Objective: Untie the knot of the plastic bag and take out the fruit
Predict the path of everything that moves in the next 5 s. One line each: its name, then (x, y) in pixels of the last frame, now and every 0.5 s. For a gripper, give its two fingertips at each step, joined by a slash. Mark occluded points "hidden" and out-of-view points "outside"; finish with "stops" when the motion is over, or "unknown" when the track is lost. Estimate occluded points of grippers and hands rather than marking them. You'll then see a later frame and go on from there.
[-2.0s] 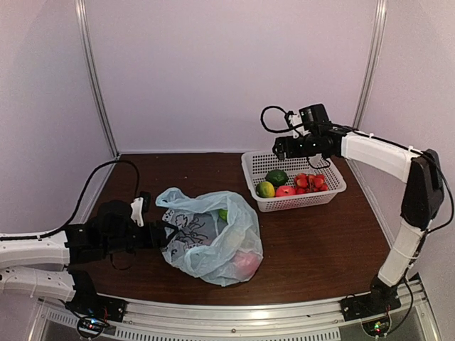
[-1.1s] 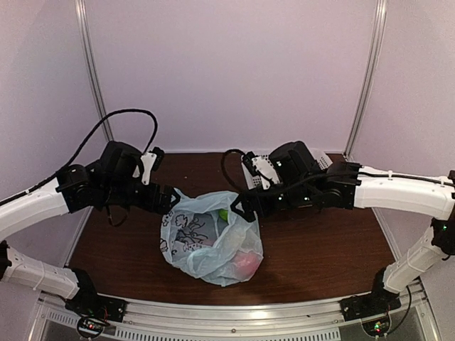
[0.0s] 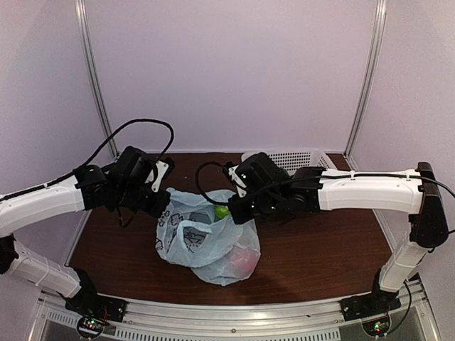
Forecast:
light blue plastic bag: (209, 234) (195, 208) (202, 215) (200, 218) (197, 220) (195, 222) (194, 222) (194, 223) (196, 222) (197, 217) (196, 214)
red apple: (243, 261) (213, 230) (203, 229) hidden hidden hidden (195, 222) (191, 218) (183, 196) (192, 177) (252, 153)
bright green fruit: (224, 212) (185, 202) (186, 202) (184, 204) (183, 206) (182, 208) hidden hidden (178, 206) stops
robot's left gripper: (168, 201)/(168, 201) (151, 184)/(151, 184) (159, 211)/(159, 211) (155, 202)/(155, 202) (148, 201)/(148, 201) (143, 201)/(143, 201) (144, 203)/(144, 203) (144, 203)/(144, 203) (152, 200)/(152, 200) (148, 192)/(148, 192) (146, 192)/(146, 192)
robot's right gripper: (230, 208)/(230, 208) (199, 152)/(199, 152) (193, 167)/(210, 158) (178, 149)/(202, 137) (185, 222)/(202, 212) (190, 230)/(210, 219) (189, 235)/(209, 224) (188, 232)/(206, 222) (173, 203)/(192, 194) (177, 201)/(194, 191) (241, 143)/(262, 139)

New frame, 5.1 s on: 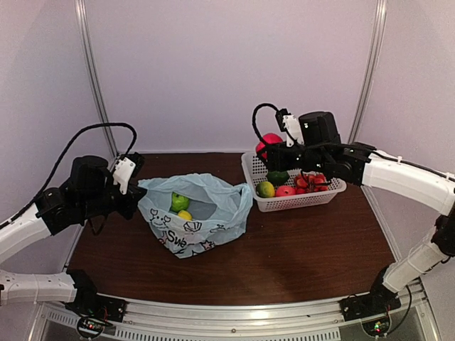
light blue plastic bag: (196, 213) (193, 214) (193, 214) (194, 215) (194, 215) (194, 216) (194, 217) (192, 219) (193, 227) stops
red apple: (269, 146) (281, 180) (280, 180) (277, 179) (276, 183) (276, 183) hidden (276, 183) stops
yellow mango: (184, 218) (183, 218) (182, 218) (182, 218) (182, 219) (181, 220) (180, 221) (179, 227) (183, 232) stops
robot's left gripper: (145, 191)/(145, 191) (142, 191)/(142, 191) (143, 192)/(143, 192) (143, 193)/(143, 193) (145, 194)/(145, 194) (148, 196)/(148, 196) (148, 205)/(148, 205) (148, 208)/(148, 208) (146, 215)/(146, 215) stops
robot's right gripper: (259, 153)/(279, 150) (276, 181)/(293, 179) (274, 183)/(291, 180) (271, 184)/(295, 181) (270, 162)/(295, 159) (217, 182)/(236, 172) (172, 217)/(189, 206) (178, 253)/(182, 248) (186, 281)/(189, 277) (178, 249)/(196, 233) (170, 226)/(189, 218)

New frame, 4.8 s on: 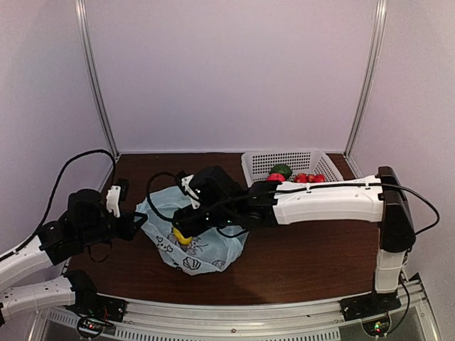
yellow mango: (183, 233) hidden hidden hidden (181, 207) (179, 220) (201, 184) (265, 160) (294, 175) stops
robot's right gripper: (173, 224)/(192, 214) (177, 235)/(194, 227) (177, 233)/(193, 225) (178, 231)/(193, 224) (178, 215)/(193, 208) (182, 234)/(196, 224) (190, 201)/(205, 190) (268, 165)/(283, 161) (290, 180)/(303, 178) (290, 180)/(302, 178) (289, 181)/(309, 176)

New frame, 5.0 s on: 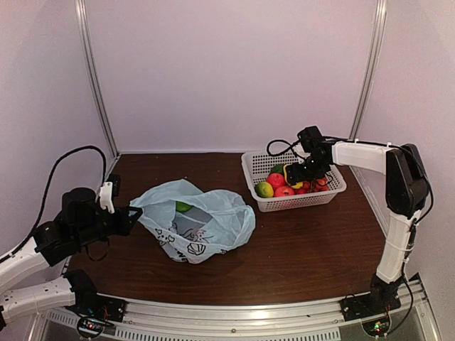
light blue plastic bag: (196, 221) (196, 220) (195, 221) (195, 222) (197, 224) (198, 229) (199, 231) (199, 230) (200, 230) (205, 231) (215, 230)
bright green fruit: (183, 204) (183, 204) (183, 204) (182, 204) (181, 205) (177, 210) (176, 214) (176, 215) (176, 216) (178, 218) hidden
robot's left gripper: (141, 210)/(141, 210) (140, 209)/(140, 209) (141, 204)/(141, 204) (142, 205)/(142, 205) (149, 205)/(149, 205) (156, 196)/(156, 196) (134, 191)/(148, 193) (113, 178)/(135, 175) (140, 207)/(158, 202) (155, 215)/(170, 210) (171, 219)/(176, 217)
robot's right gripper: (288, 181)/(309, 176) (288, 166)/(311, 162) (252, 157)/(273, 147) (187, 218)/(203, 204) (178, 226)/(191, 215) (198, 237)/(211, 229) (207, 235)/(221, 226) (205, 231)/(220, 222) (197, 225)/(213, 218) (190, 222)/(208, 215) (188, 222)/(207, 215)

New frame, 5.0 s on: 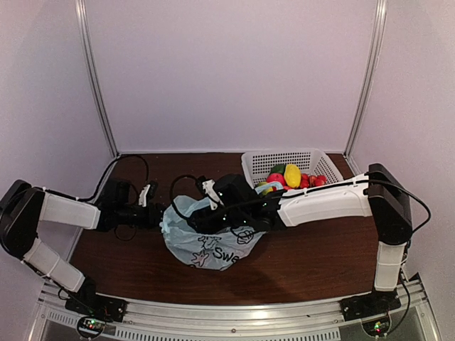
light blue plastic bag: (215, 229) (221, 233) (226, 237) (226, 239) (224, 239) (223, 239) (223, 238) (224, 235) (226, 235) (223, 236) (218, 237)
bright green fruit: hidden hidden (227, 248) hidden hidden hidden hidden hidden hidden hidden (227, 226)
robot's left gripper: (171, 219)/(176, 217) (185, 229)/(185, 229) (190, 233)/(190, 233) (180, 229)/(184, 229) (183, 233)/(188, 233) (186, 235)/(186, 235) (184, 237)/(184, 237) (184, 240)/(184, 240) (187, 238)/(187, 238) (182, 235)/(182, 235) (174, 231)/(174, 231)
robot's right gripper: (188, 222)/(207, 215) (199, 228)/(220, 220) (208, 217)/(231, 210) (216, 224)/(239, 216) (203, 229)/(225, 221) (193, 235)/(212, 228) (204, 231)/(220, 226) (204, 234)/(220, 228) (196, 239)/(213, 230) (203, 237)/(210, 234) (210, 212)/(217, 209)

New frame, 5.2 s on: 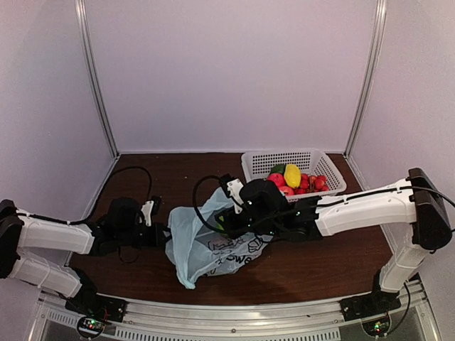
light blue plastic bag: (215, 237) (215, 239) (216, 236) (217, 234) (214, 235) (205, 237) (196, 237) (198, 239) (201, 235) (205, 232) (210, 231)
bright green fruit: (226, 223) (225, 224) (226, 227) (227, 229) hidden (207, 227) (205, 229) (208, 226) (212, 220) (216, 212) (215, 209)
robot's left gripper: (174, 234)/(174, 234) (173, 238)/(173, 238) (172, 239)/(172, 239) (172, 239)/(172, 239) (172, 239)/(172, 239) (171, 236)/(171, 236) (164, 232)/(172, 232) (141, 191)/(159, 193) (184, 200)/(200, 213) (193, 206)/(205, 215) (202, 210)/(217, 219)
robot's right gripper: (215, 219)/(223, 215) (207, 227)/(220, 220) (207, 223)/(223, 214) (212, 231)/(233, 217) (209, 228)/(225, 218) (194, 228)/(206, 220) (193, 227)/(203, 220) (195, 224)/(207, 218) (200, 214)/(214, 214) (203, 205)/(216, 209) (203, 200)/(215, 205)

